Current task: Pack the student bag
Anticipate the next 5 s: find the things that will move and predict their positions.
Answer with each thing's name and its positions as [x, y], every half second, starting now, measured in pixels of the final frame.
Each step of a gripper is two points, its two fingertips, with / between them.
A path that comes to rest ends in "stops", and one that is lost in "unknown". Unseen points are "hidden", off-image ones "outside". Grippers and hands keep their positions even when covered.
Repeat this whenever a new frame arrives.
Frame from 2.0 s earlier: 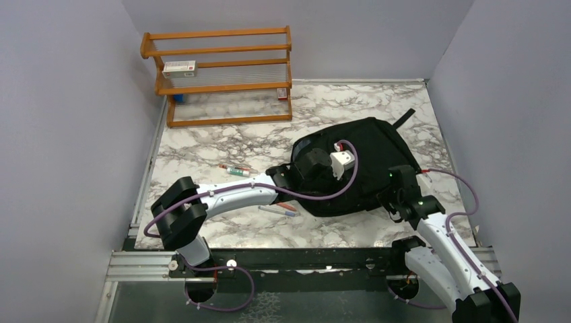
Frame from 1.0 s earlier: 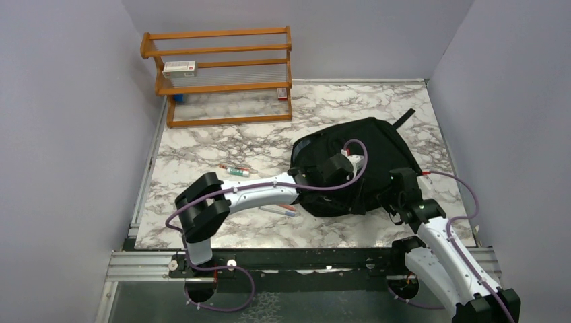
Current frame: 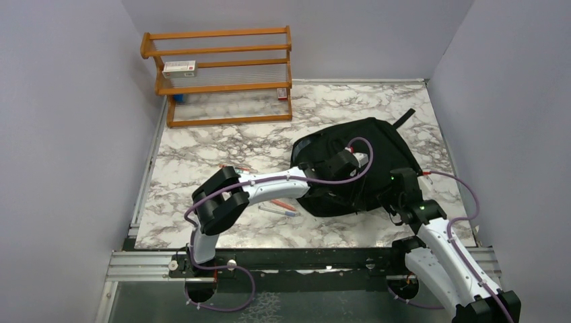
robot's left gripper: [353, 205]/[364, 208] [352, 206]/[361, 209] [352, 209]/[354, 210] [352, 208]/[352, 208] [348, 207]/[348, 207] [342, 205]/[342, 205] [327, 208]/[327, 208] [309, 169]/[317, 173] [298, 152]/[310, 154] [309, 162]/[320, 164] [298, 163]/[310, 165]
robot's right gripper: [379, 196]/[380, 197] [379, 196]/[380, 197] [379, 197]/[380, 198] [379, 197]/[380, 198] [380, 197]/[381, 198] [380, 196]/[381, 197] [385, 195]/[386, 197] [386, 180]/[394, 191] [369, 171]/[380, 179] [362, 175]/[374, 181] [362, 178]/[375, 185]

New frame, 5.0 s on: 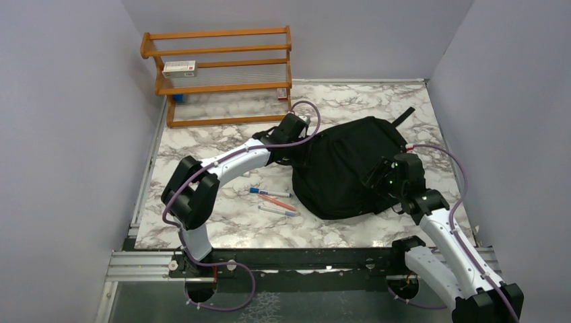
robot's left gripper: [298, 163]/[310, 165] [297, 169]/[309, 170] [308, 167]/[309, 167] [308, 151]/[308, 151] [309, 146]/[309, 146] [297, 146]/[310, 151] [307, 155]/[320, 162] [319, 180]/[328, 187] [329, 195]/[332, 198] [333, 201]/[335, 204] [338, 195]/[342, 202]
robot's right gripper: [362, 178]/[375, 185] [362, 179]/[375, 186] [363, 180]/[376, 188] [365, 184]/[377, 193] [365, 184]/[377, 192] [364, 182]/[377, 192] [357, 192]/[368, 204] [346, 207]/[353, 218] [346, 205]/[351, 214] [348, 208]/[349, 211] [348, 207]/[349, 208]

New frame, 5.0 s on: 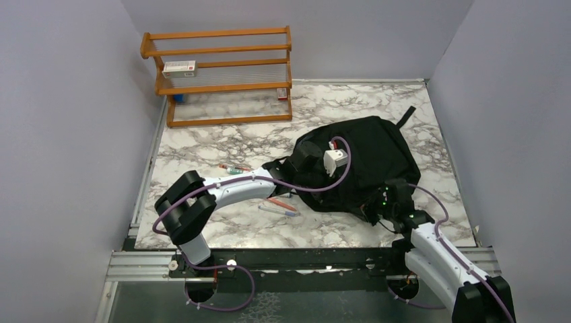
robot's left gripper: [337, 195]/[342, 202] [339, 197]/[342, 203] [341, 196]/[345, 204] [340, 199]/[345, 207] [340, 201]/[344, 206] [342, 202]/[342, 202] [346, 199]/[346, 199] [345, 199]/[345, 199] [340, 200]/[340, 200] [318, 178]/[318, 178] [322, 174]/[329, 180]
robot's right gripper: [348, 207]/[349, 208] [347, 199]/[348, 200] [347, 197]/[347, 198] [347, 198]/[347, 199] [347, 198]/[347, 199] [347, 199]/[348, 200] [350, 193]/[353, 202] [355, 189]/[361, 203] [362, 198]/[363, 199] [369, 199]/[370, 200] [368, 198]/[369, 199]

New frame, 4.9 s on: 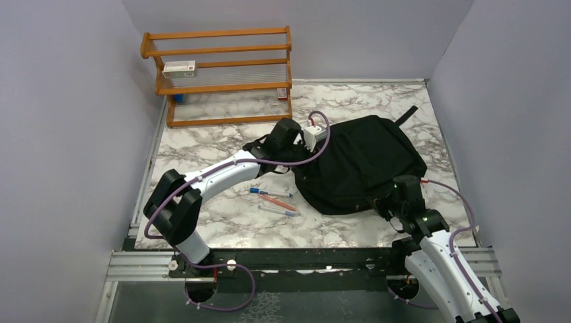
robot's left gripper: [319, 174]/[323, 178] [318, 184]/[336, 191] [323, 179]/[342, 181] [322, 188]/[341, 190] [325, 192]/[344, 193] [334, 192]/[346, 193] [338, 192]/[345, 192] [340, 190]/[340, 190] [338, 187]/[338, 187] [318, 183]/[318, 183] [301, 173]/[309, 175]
robot's right gripper: [369, 199]/[370, 200] [357, 199]/[357, 200] [353, 195]/[353, 196] [350, 193]/[351, 195] [350, 194]/[351, 195] [351, 194]/[351, 195] [351, 193]/[351, 195] [351, 195]/[351, 197] [353, 198]/[353, 199] [355, 201]/[355, 203] [362, 192]/[367, 201]

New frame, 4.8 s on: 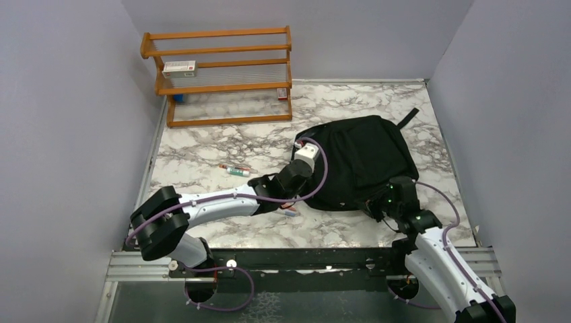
robot's left gripper: [313, 180]/[315, 181] [300, 169]/[312, 173] [285, 169]/[305, 171] [291, 167]/[307, 167] [306, 155]/[309, 155] [307, 152]/[307, 152] [295, 153]/[308, 154] [287, 159]/[302, 159] [259, 148]/[274, 146] [252, 155]/[267, 151] [252, 155]/[267, 152]
robot's right gripper: [357, 201]/[357, 203] [367, 183]/[375, 192] [353, 170]/[367, 173] [346, 156]/[361, 157] [354, 159]/[355, 159] [359, 159]/[360, 159] [350, 158]/[357, 157] [316, 191]/[324, 183] [313, 198]/[319, 187] [313, 201]/[318, 190] [317, 192]/[319, 189]

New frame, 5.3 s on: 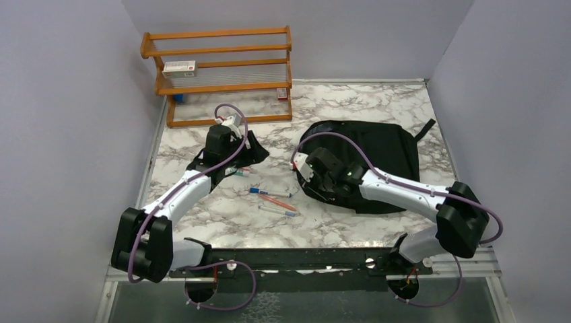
robot's left gripper: [253, 156]/[268, 153] [261, 157]/[274, 155] [264, 162]/[277, 160] [278, 166]/[291, 167] [281, 170]/[294, 170] [281, 170]/[294, 170] [281, 170]/[294, 170] [281, 171]/[294, 171] [280, 171]/[293, 171] [294, 177]/[306, 182] [298, 187]/[311, 194]
robot's right gripper: [317, 190]/[317, 189] [311, 176]/[312, 176] [312, 170]/[313, 170] [311, 171]/[319, 170] [310, 175]/[318, 173] [304, 187]/[311, 184] [303, 191]/[311, 187] [301, 198]/[309, 193] [298, 196]/[304, 191] [314, 180]/[328, 177] [339, 192]/[353, 193]

